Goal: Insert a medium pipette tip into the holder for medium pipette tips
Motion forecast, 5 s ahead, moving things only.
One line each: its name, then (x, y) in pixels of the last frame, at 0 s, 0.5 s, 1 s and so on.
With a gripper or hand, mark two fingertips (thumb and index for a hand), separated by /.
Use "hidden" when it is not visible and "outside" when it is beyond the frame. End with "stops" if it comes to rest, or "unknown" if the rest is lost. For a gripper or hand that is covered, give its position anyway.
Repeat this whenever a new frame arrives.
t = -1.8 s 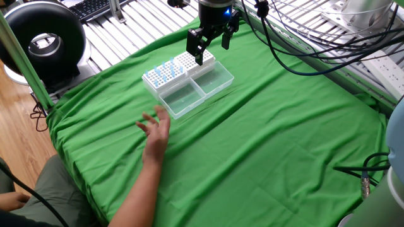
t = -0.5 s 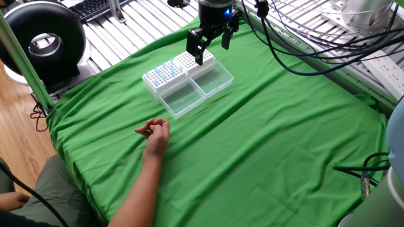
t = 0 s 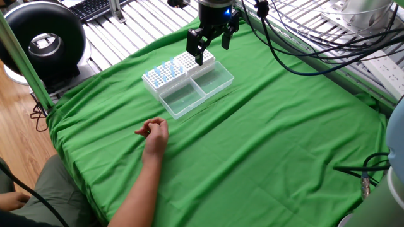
human hand: (135, 132)/(145, 127) (135, 133)/(144, 127) (134, 141)/(140, 124) (133, 145)/(138, 124) (134, 145)/(136, 127) (134, 143)/(137, 125) (137, 137)/(143, 123) (143, 131)/(153, 120) stops
gripper: (199, 63)/(223, 49) (199, 63)/(223, 49) (211, 60)/(211, 60) (207, 61)/(207, 60) (206, 60)/(206, 60) (206, 60)/(206, 60) (204, 62)/(208, 60) (198, 63)/(201, 61) (194, 67)/(204, 59) (197, 71)/(209, 60) (200, 72)/(209, 62)

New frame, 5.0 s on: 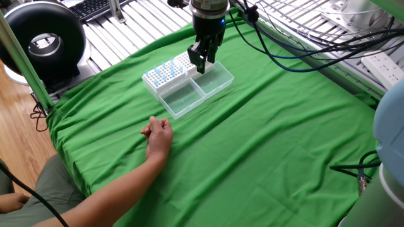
human hand: (141, 132)/(151, 120) (141, 132)/(151, 120) (140, 133)/(150, 120) (137, 135)/(146, 121) (134, 136)/(141, 122) stops
gripper: (200, 72)/(209, 62) (194, 71)/(205, 60) (192, 74)/(204, 64) (186, 69)/(196, 58) (168, 66)/(179, 56) (163, 67)/(174, 58) (158, 68)/(168, 60) (152, 72)/(162, 65) (150, 77)/(159, 71) (149, 81)/(158, 76) (150, 83)/(158, 78)

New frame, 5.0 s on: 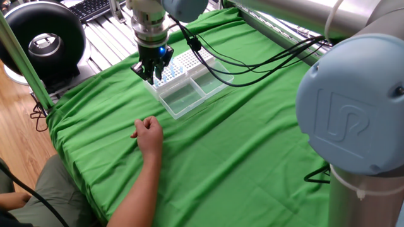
blue pipette tip: (156, 83) (156, 83) (156, 83) (157, 84) (157, 82) (158, 78) (162, 70) (171, 56) (180, 44) (186, 41) (189, 38)
human hand: (132, 137)/(138, 123) (132, 137)/(138, 123) (132, 137)/(138, 123) (132, 137)/(138, 123) (132, 137)/(138, 123) (132, 137)/(138, 123) (134, 133)/(141, 119) (138, 122)/(146, 110) (156, 107)/(165, 95) (185, 91)/(193, 82) (159, 94)/(169, 83)
gripper: (150, 83)/(158, 78) (151, 85)/(158, 81) (154, 83)/(155, 83) (155, 83)/(155, 83) (155, 81)/(156, 80) (156, 75)/(156, 75) (154, 66)/(155, 66) (158, 52)/(158, 52) (174, 37)/(174, 37) (181, 35)/(181, 35) (185, 32)/(185, 32)

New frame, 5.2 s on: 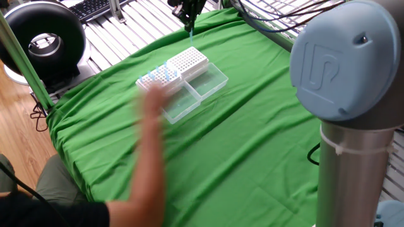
blue pipette tip: (191, 37) (193, 37) (197, 41) (200, 45) (202, 47) (204, 50) (205, 51) (204, 52) (204, 55) stops
human hand: (142, 96)/(153, 83) (74, 128)/(79, 118) (60, 134)/(64, 125) stops
gripper: (188, 31)/(188, 31) (190, 30)/(190, 30) (193, 33)/(193, 33) (197, 38)/(197, 38) (201, 41)/(201, 41) (202, 43)/(202, 43) (202, 45)/(202, 45) (202, 45)/(202, 45) (200, 49)/(204, 45) (199, 50)/(204, 45) (185, 52)/(190, 48)

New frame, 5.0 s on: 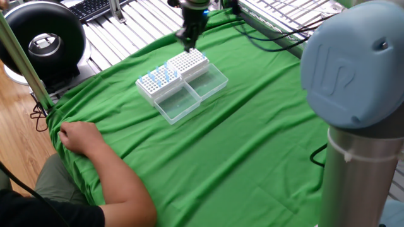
human hand: (60, 134)/(64, 125) (60, 134)/(64, 125) (60, 134)/(64, 124) (62, 131)/(66, 120) (151, 116)/(160, 104) (155, 116)/(162, 107) stops
gripper: (187, 52)/(192, 48) (163, 57)/(170, 54) (138, 63)/(146, 60) (128, 70)/(136, 68) (134, 75)/(142, 71) (136, 78)/(144, 75) (137, 81)/(145, 78) (142, 81)/(143, 80) (144, 79)/(144, 79) (143, 73)/(144, 73) (141, 71)/(142, 71)

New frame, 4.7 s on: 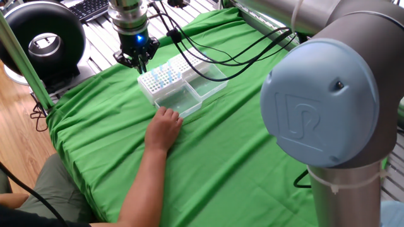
blue pipette tip: (204, 55) (204, 55) (204, 55) (204, 55) (205, 55) (207, 55) (206, 52) (198, 52) (191, 53) (189, 54) (187, 54)
blue pipette tip: (143, 74) (142, 73) (144, 70) (147, 62) (159, 48) (176, 34) (190, 35) (196, 41) (201, 46) (197, 47) (193, 48)
white tip box with clear lid, mostly empty: (198, 73) (198, 73) (198, 73) (198, 73) (199, 73) (202, 73) (207, 71) (203, 70) (200, 70) stops
human hand: (156, 116)/(162, 107) (156, 116)/(162, 107) (160, 114)/(167, 105) (171, 108)/(180, 99) (195, 100)/(205, 91) (205, 93)/(214, 85) (218, 79)/(228, 72) (219, 71)/(227, 64) (217, 70)/(224, 62) (202, 93)/(209, 85) (187, 116)/(195, 108)
gripper: (143, 72)/(143, 72) (141, 71)/(141, 70) (141, 68)/(142, 68) (143, 60)/(143, 60) (153, 42)/(154, 42) (174, 26)/(175, 26) (191, 29)/(191, 28) (200, 36)/(200, 36) (201, 40)/(201, 40) (200, 39)/(200, 39) (194, 41)/(195, 41)

